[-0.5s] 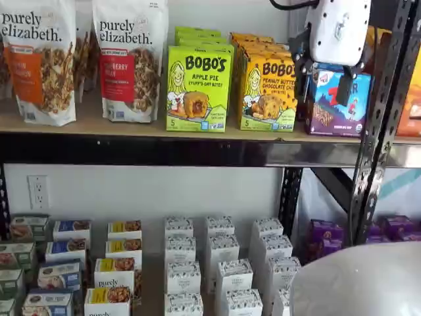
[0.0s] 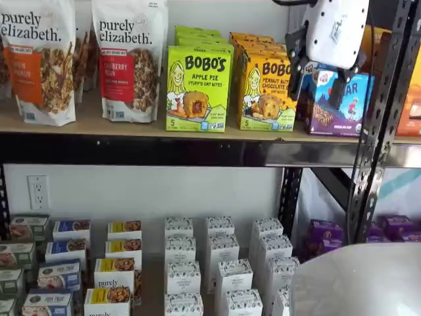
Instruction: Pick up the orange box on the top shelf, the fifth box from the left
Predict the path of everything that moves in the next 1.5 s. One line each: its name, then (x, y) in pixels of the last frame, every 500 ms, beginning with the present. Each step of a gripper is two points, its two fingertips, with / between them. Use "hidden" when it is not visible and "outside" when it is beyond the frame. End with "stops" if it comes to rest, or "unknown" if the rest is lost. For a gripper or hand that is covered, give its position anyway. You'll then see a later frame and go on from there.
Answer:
white gripper with black fingers: (293, 98)/(335, 107) (289, 100)/(330, 107) (280, 92)/(322, 97) (272, 76)/(311, 81)

